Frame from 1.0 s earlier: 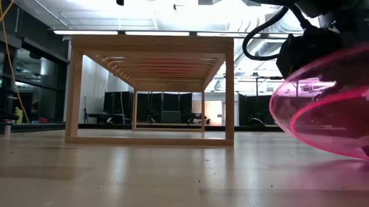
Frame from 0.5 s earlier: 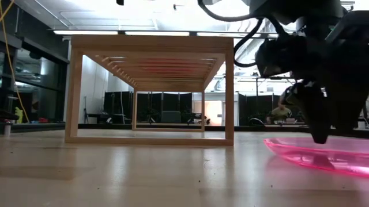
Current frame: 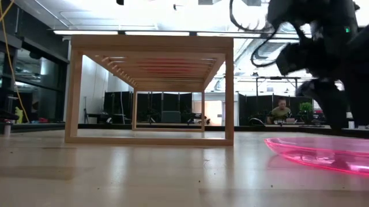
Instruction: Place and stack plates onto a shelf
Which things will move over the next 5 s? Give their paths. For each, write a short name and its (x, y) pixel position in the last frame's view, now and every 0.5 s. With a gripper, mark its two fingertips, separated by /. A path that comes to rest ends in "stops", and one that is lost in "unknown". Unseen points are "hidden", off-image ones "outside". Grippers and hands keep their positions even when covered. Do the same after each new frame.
translucent pink plate: (344, 155) (344, 155) (344, 155) (344, 155) (321, 70) (272, 6) (193, 25) hidden hidden hidden hidden
robot's right gripper: (358, 125)/(337, 131) (357, 133)/(350, 143) (368, 147)/(362, 159) (351, 151)/(351, 152) (330, 79)/(330, 79) (266, 15)/(266, 15) (206, 38)/(206, 38) (190, 47)/(190, 47) (191, 50)/(191, 50) (191, 38)/(196, 49) (216, 13)/(219, 26)

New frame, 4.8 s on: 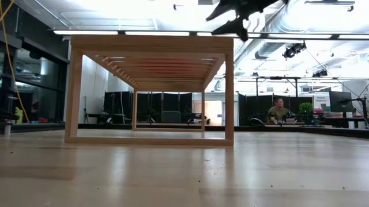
robot's left gripper: outside outside outside (100, 10)/(100, 10) (101, 19)/(101, 19) (101, 19)/(101, 19) (99, 30)/(99, 30) (91, 38)/(91, 38) stops
robot's right gripper: (206, 21)/(210, 34) (224, 3)/(226, 17) outside/(228, 9) outside/(236, 3) (280, 7)/(279, 9) (294, 3)/(294, 3) (300, 20)/(300, 20) (295, 49)/(295, 49) stops

